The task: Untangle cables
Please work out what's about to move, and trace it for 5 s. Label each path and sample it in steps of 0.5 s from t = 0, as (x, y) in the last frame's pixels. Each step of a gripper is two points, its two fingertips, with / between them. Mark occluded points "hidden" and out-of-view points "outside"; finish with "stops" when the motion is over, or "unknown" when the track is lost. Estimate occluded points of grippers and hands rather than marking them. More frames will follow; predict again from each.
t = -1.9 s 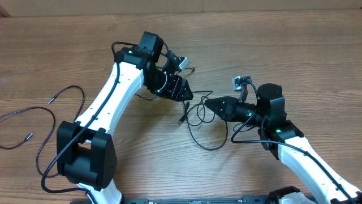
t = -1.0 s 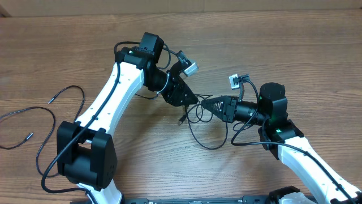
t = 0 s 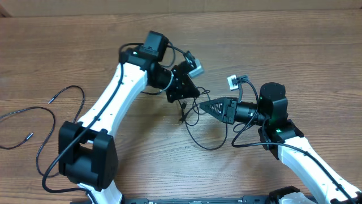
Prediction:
black cable with white tag: (191, 96) (188, 71) (197, 59) (179, 57) (125, 54) (71, 77) (64, 91) (71, 101) (73, 108) (71, 108) (69, 107)
plain black USB cable: (190, 117) (171, 104) (181, 111) (181, 113) (181, 113) (178, 113) stops
robot's left gripper: (198, 93)/(198, 94) (181, 45)/(181, 45) (180, 11)/(180, 11) (144, 18)/(144, 18) (41, 22)/(41, 21) outside outside outside (43, 64)/(53, 52) (117, 74)/(131, 67) (127, 91)/(138, 86)
robot's right gripper: (202, 105)/(203, 104) (212, 113)/(221, 118) (214, 115)/(220, 117) (210, 119)/(217, 121) (213, 121)/(219, 122) stops

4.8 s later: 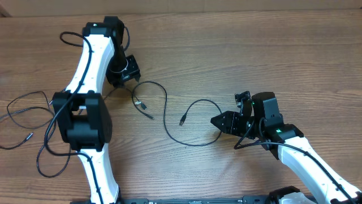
black cable with white tag: (71, 108) (67, 107) (62, 105) (49, 94) (44, 90) (46, 94) stops
robot's left gripper: (126, 87)/(137, 82) (134, 92)/(134, 92) (114, 81)/(114, 81) (31, 62)/(31, 62) (6, 81)/(6, 81) (11, 84)/(14, 79) (68, 60)/(90, 45) (116, 64)/(141, 59) (127, 77)/(145, 76) (136, 89)/(152, 89) (128, 99)/(146, 100)
robot's right gripper: (213, 121)/(220, 123) (213, 121)/(220, 123) (213, 121)/(220, 123) (213, 121)/(220, 123) (213, 121)/(220, 123) (213, 121)/(220, 123) (207, 119)/(225, 124) (208, 119)/(226, 123) (224, 119)/(246, 128) (234, 116)/(256, 126) (234, 116)/(257, 126)

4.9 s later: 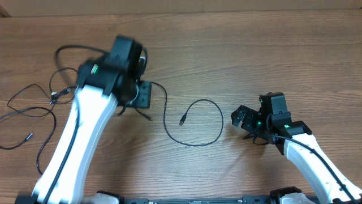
plain black USB cable: (176, 114) (176, 114) (176, 114) (177, 115) (178, 116) (175, 112) (155, 101) (74, 69) (54, 64) (62, 83) (64, 97)
robot's left gripper: (130, 99)/(147, 99) (129, 88)/(159, 87) (147, 82)/(170, 81) (159, 103)/(176, 103) (163, 117)/(166, 117) (165, 113)/(165, 113) (126, 61)/(126, 61) (9, 30)/(9, 30) outside outside outside

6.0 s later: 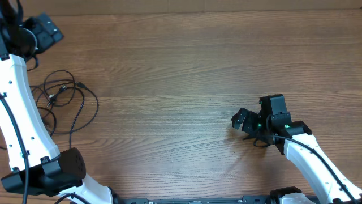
robot's left gripper: (28, 55)/(56, 33) (83, 68)/(114, 58) (89, 92)/(119, 85) (93, 127)/(123, 119) (83, 120)/(115, 112) (74, 136)/(110, 128) (77, 145)/(112, 137) stops
robot's right gripper: (235, 120)/(257, 130) (233, 124)/(257, 131) (243, 91)/(272, 96) (253, 108)/(283, 115) (260, 119)/(291, 124) (266, 122)/(297, 127) (266, 122)/(297, 128) (267, 122)/(299, 128) (271, 110)/(302, 114) (271, 107)/(301, 106) (265, 110)/(297, 106)

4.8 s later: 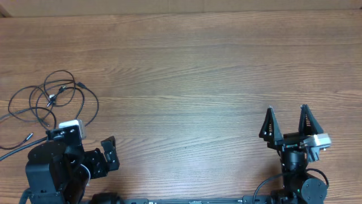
robot's left gripper: (77, 146)/(112, 138) (77, 146)/(112, 138) (77, 146)/(112, 138) (77, 146)/(112, 138) (77, 146)/(112, 138) (77, 146)/(112, 138) (80, 134)/(114, 127) (87, 112)/(119, 110) (85, 112)/(118, 111) (95, 120)/(126, 119) (95, 120)/(126, 119)
robot's right gripper: (272, 109)/(303, 106) (245, 120)/(275, 109) (252, 117)/(282, 112) stops

